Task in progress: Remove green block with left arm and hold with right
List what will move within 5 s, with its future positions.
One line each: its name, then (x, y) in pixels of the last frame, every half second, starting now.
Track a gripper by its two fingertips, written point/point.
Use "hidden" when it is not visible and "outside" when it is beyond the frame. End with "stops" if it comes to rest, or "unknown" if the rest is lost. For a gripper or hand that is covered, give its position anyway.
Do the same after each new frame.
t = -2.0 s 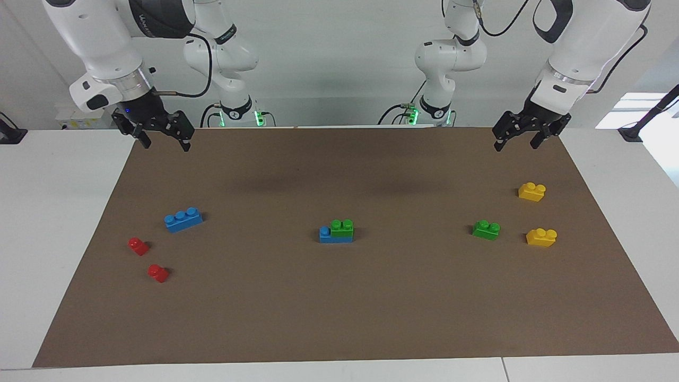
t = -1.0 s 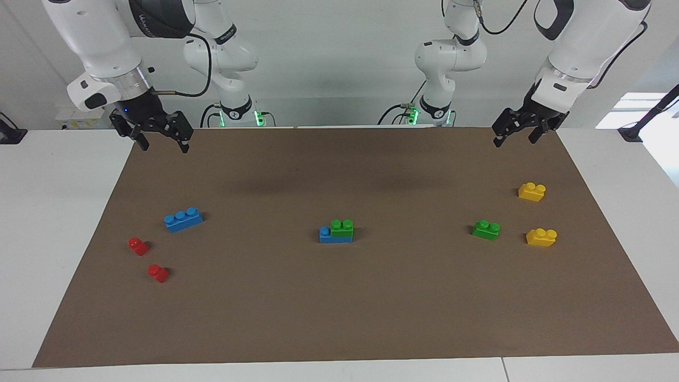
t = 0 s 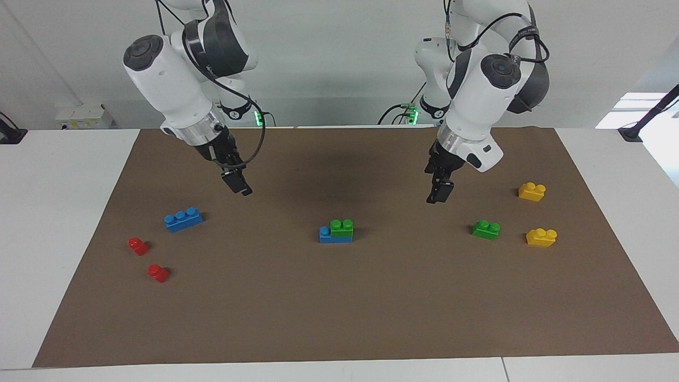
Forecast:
robot's left gripper: (431, 201)/(429, 174) (404, 209)/(392, 183) (396, 211)/(383, 186) (388, 226)/(375, 201) (362, 229)/(351, 204) (355, 231)/(344, 206) (365, 235)/(354, 210) (362, 240)/(351, 215) (353, 239)/(343, 214) (351, 240)/(342, 216) (348, 237)/(344, 226)
robot's right gripper: (242, 169)/(248, 192) (293, 190)/(292, 216) (307, 204)/(306, 230) (317, 208)/(317, 233) (321, 214)/(320, 239) (325, 218)/(324, 242) (324, 221)/(323, 244) (325, 230)/(325, 239) stops

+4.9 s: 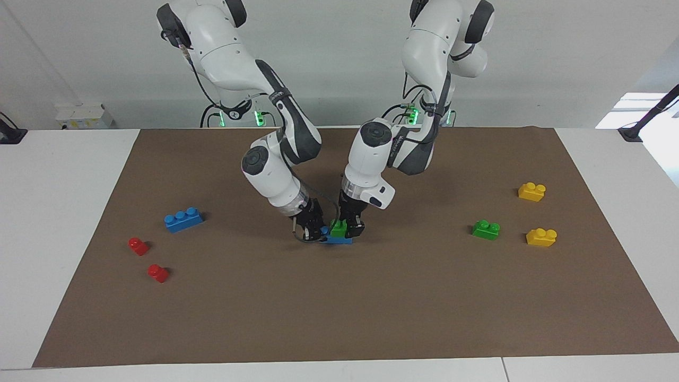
green block: (339, 229) (341, 226) (353, 221) (414, 193) (470, 172) (490, 174) (480, 187) (473, 195) stops
long blue block: (335, 236) (336, 236) (336, 236) (297, 239) (245, 242) (217, 239) (211, 239) stops
robot's left gripper: (348, 238)/(342, 222) (349, 234)/(346, 224) (361, 229)/(359, 219) (414, 196)/(414, 187) (480, 182)/(484, 174) (490, 183)/(498, 179) (473, 196)/(482, 195) (468, 201)/(477, 200) (466, 201)/(488, 199) (486, 169)/(515, 167) (501, 151)/(532, 148)
robot's right gripper: (325, 231)/(325, 240) (326, 230)/(326, 240) (326, 231)/(326, 240) (307, 235)/(306, 245) (226, 239)/(226, 249) (206, 237)/(205, 246) (197, 236)/(197, 246) (198, 239)/(198, 248) (199, 236)/(198, 252) (183, 222)/(180, 249) (160, 203)/(175, 223)

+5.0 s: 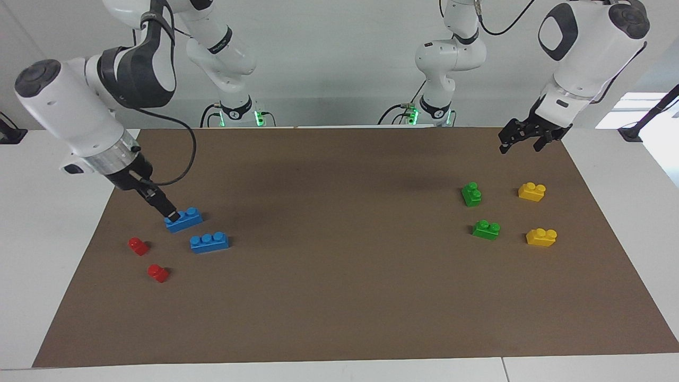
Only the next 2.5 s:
robot's left gripper: (504, 151)/(535, 149) (514, 162)/(547, 160) (511, 159)/(543, 157) stops
robot's right gripper: (158, 201)/(176, 219) (150, 156)/(187, 158) (177, 142)/(216, 142) (170, 144)/(209, 144) (158, 145)/(198, 145) (148, 145)/(187, 146)

